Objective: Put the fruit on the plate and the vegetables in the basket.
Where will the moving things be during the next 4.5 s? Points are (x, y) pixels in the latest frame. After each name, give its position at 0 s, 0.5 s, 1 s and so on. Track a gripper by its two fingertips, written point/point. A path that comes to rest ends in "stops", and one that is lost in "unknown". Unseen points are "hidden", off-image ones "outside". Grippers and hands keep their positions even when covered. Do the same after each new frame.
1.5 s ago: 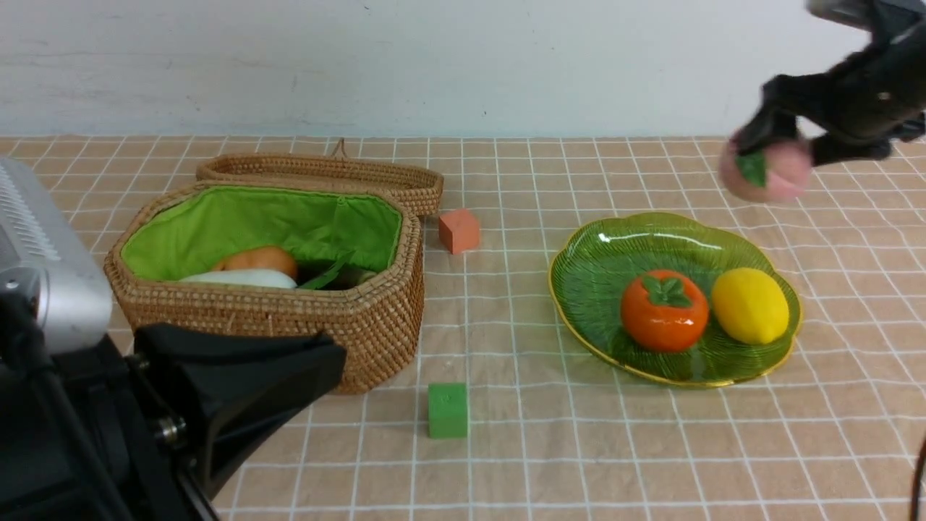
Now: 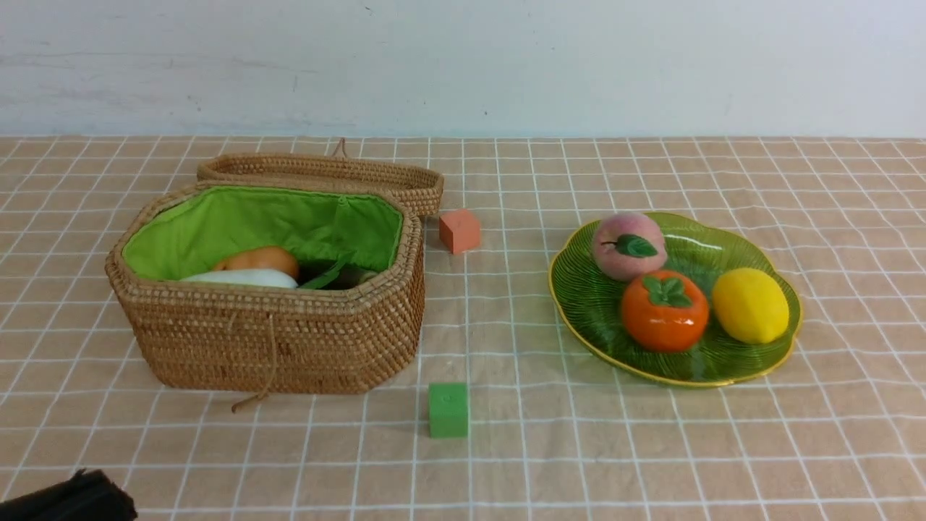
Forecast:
robot's left gripper: (120, 494)/(120, 494) outside outside outside outside outside outside outside stops

